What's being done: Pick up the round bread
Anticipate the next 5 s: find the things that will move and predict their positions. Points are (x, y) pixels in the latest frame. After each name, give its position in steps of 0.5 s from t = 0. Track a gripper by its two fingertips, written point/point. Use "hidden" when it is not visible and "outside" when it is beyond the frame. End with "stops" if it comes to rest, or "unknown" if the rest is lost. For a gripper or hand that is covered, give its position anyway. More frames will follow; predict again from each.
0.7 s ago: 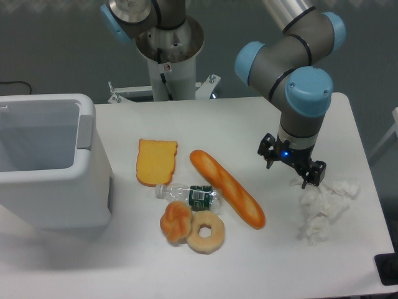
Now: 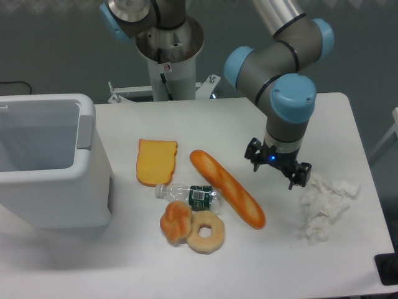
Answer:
round knotted bread roll: (176, 222) (176, 222) (176, 222) (176, 222) (174, 223) (172, 225) (172, 225) (172, 225) (174, 225) (182, 227) (191, 229)
gripper: (289, 187)/(258, 169) (272, 191)/(237, 182) (239, 202)/(204, 195) (214, 208)/(180, 201) (200, 215)/(169, 207) (184, 214)/(176, 212) (186, 217)/(173, 214) (199, 222)/(166, 214) (197, 225)/(167, 217) (182, 222)/(182, 222) (182, 223)/(182, 223)

